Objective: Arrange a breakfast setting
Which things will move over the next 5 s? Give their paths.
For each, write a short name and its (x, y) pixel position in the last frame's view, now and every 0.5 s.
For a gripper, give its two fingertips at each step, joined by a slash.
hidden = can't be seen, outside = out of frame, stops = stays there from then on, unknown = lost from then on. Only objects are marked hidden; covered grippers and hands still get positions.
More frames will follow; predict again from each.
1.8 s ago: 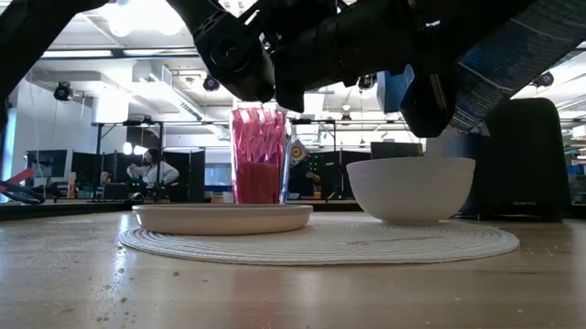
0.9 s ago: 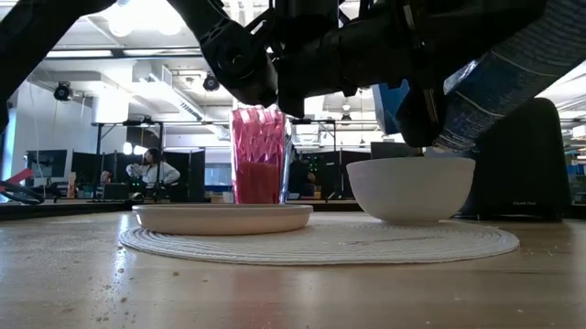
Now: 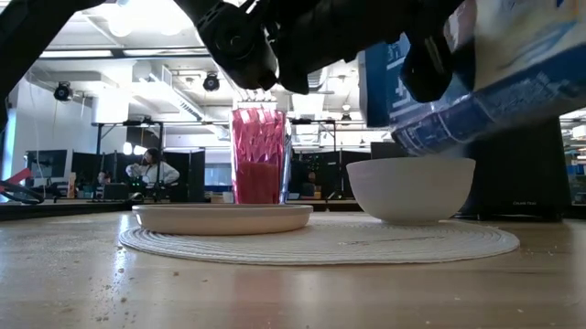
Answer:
cereal box with sudoku print: (481, 69) (485, 44) (487, 33) (490, 29) (494, 38) (499, 49) (504, 62) (502, 75) (485, 87) (485, 101) (486, 103)
shallow beige plate: (223, 218) (231, 218) (235, 218) stops
round woven placemat: (320, 239) (330, 238) (333, 237) stops
robot's left gripper: outside (477, 132)/(477, 132) (486, 99)/(486, 99) (478, 90)/(478, 90) (448, 54)/(448, 54) (443, 62)/(443, 62) (438, 76)/(438, 76) (414, 81)/(414, 81) (389, 61)/(389, 61) (386, 54)/(386, 54) (380, 67)/(380, 67)

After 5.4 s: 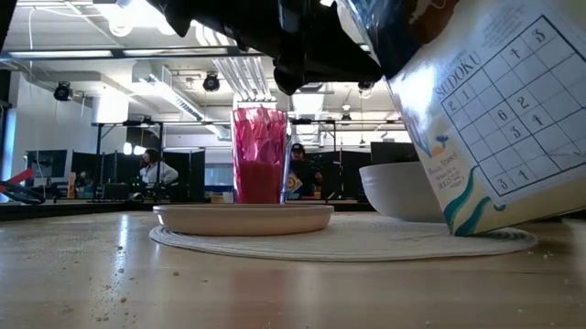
cereal box with sudoku print: (487, 104) (496, 108) (499, 108) (509, 110) (511, 111) (506, 111) (509, 111) (506, 111) (509, 111) (513, 113) (493, 110)
round woven placemat: (343, 237) (345, 235) (346, 234) (347, 234) (348, 235) (347, 236) (347, 236) (347, 236) (347, 236) (345, 239) (329, 237)
robot's left gripper: (378, 72)/(378, 72) (371, 83)/(371, 83) (369, 69)/(356, 52) (373, 87)/(373, 71) (374, 85)/(375, 67) (376, 80)/(378, 61) (380, 75)/(383, 57) (394, 46)/(394, 26) (407, 1)/outside outside outside

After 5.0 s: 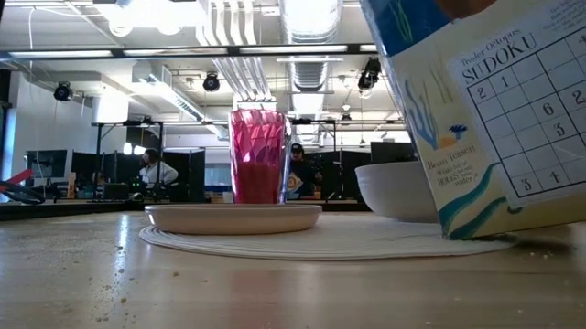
cereal box with sudoku print: (493, 110) (494, 110) (494, 110) (495, 111) (495, 111) (495, 111) (495, 107) (493, 100) (498, 94) (509, 106) (491, 109)
robot's left gripper: outside outside (309, 22)/(292, 5) (319, 9)/outside (347, 25)/(327, 4) (364, 32)/(349, 18) outside outside outside outside outside

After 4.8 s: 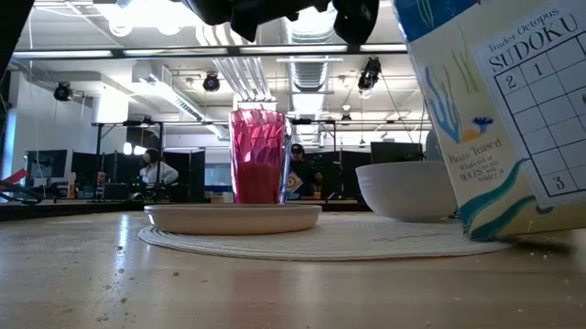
cereal box with sudoku print: (508, 111) (465, 104) (423, 97) (380, 90) (301, 82) (282, 83) (281, 83) (278, 80) (284, 80) (311, 80) (356, 98)
shallow beige plate: (233, 218) (227, 218) (221, 218) (214, 218) (214, 218) (214, 218) (209, 221) (202, 225) (202, 225) (197, 227) (196, 228)

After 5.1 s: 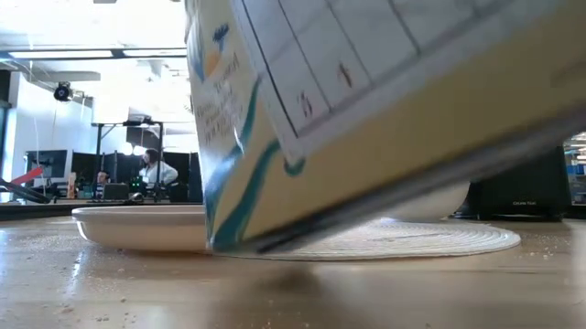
cereal box with sudoku print: (366, 102) (371, 113) (376, 121) (371, 128) (363, 132) (330, 132) (297, 133) (284, 133) (283, 133) (282, 133) (258, 135)
shallow beige plate: (196, 228) (197, 228) (197, 228) (189, 226) (174, 223) hidden hidden hidden hidden hidden hidden

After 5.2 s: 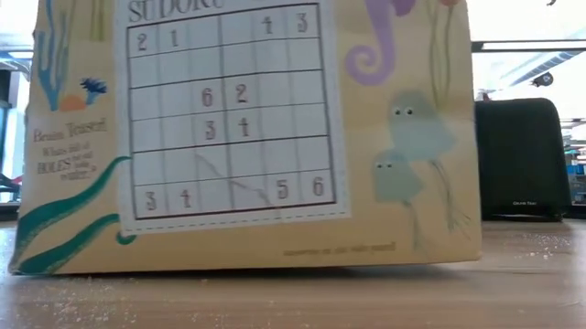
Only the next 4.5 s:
cereal box with sudoku print: (249, 135) (236, 135) (226, 135) stops

